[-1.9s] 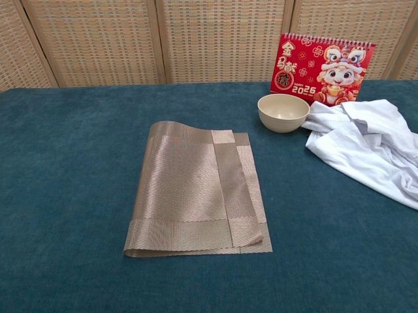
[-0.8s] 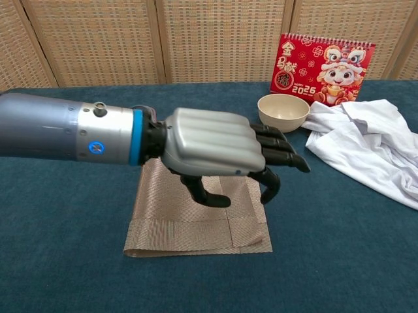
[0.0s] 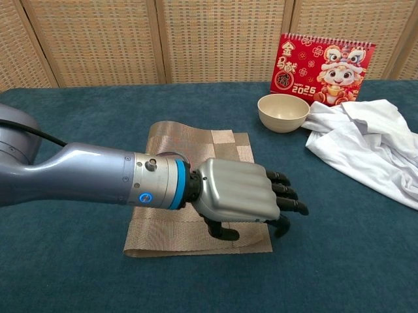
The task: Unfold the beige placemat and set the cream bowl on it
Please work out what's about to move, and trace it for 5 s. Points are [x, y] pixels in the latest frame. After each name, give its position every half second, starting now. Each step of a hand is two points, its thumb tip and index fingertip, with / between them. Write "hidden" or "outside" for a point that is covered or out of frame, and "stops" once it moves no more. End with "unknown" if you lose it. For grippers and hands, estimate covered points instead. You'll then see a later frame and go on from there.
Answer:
beige woven placemat: [196, 192] [196, 192] [195, 192] [192, 191] [191, 190] [191, 190] [190, 190] [189, 189] [188, 186] [152, 176] [135, 185]
left robot hand: [238, 236]/[277, 235] [243, 241]/[278, 239] [242, 245]/[270, 243] [241, 242]/[265, 241] [238, 243]/[261, 241] [234, 243]/[250, 243] [233, 240]/[241, 240] [232, 229]/[236, 228] [204, 173]/[208, 172] [52, 141]/[55, 137] [3, 171]/[11, 138]

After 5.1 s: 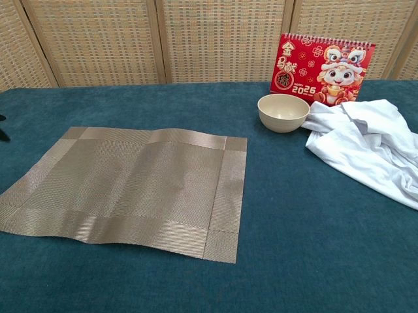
right robot hand: outside outside [389, 203]/[319, 144] [258, 258]/[195, 225] [244, 264]/[186, 233] [239, 267]/[187, 237] [230, 262]/[181, 229] [224, 255]/[179, 222] [220, 254]/[182, 226] [226, 253]/[195, 235] [225, 249]/[208, 241]

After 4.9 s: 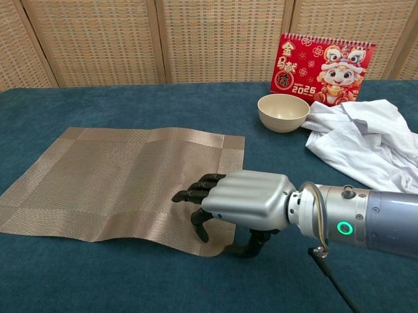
beige woven placemat: [131, 185] [131, 185] [131, 185] [132, 187] [142, 192] [170, 204] [193, 213] [209, 219] stops
right robot hand: [225, 249]/[206, 241] [225, 248]/[212, 244] [223, 246]/[218, 246] [226, 246]/[222, 246] [249, 245]/[245, 246] [306, 247]/[302, 249] [350, 244]/[346, 246] [374, 248]/[369, 250] [374, 236]/[306, 195] [332, 152]/[283, 109] [291, 132]/[268, 102]

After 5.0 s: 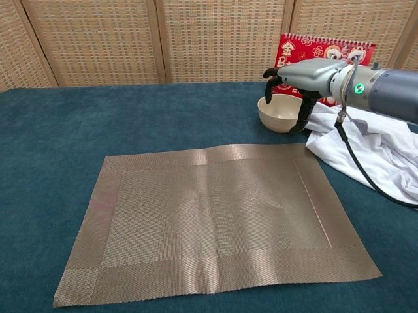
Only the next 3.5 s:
cream bowl: [283, 113] [283, 113] [280, 104] [257, 122] [231, 151] [213, 183] [216, 186] [217, 186]
right robot hand: [291, 132]/[268, 102] [295, 131]/[283, 113] [291, 121]/[289, 113] [278, 140]/[276, 133] [262, 168]/[259, 162] [248, 195]/[245, 190] [274, 183]/[211, 146] [383, 101]/[325, 59]

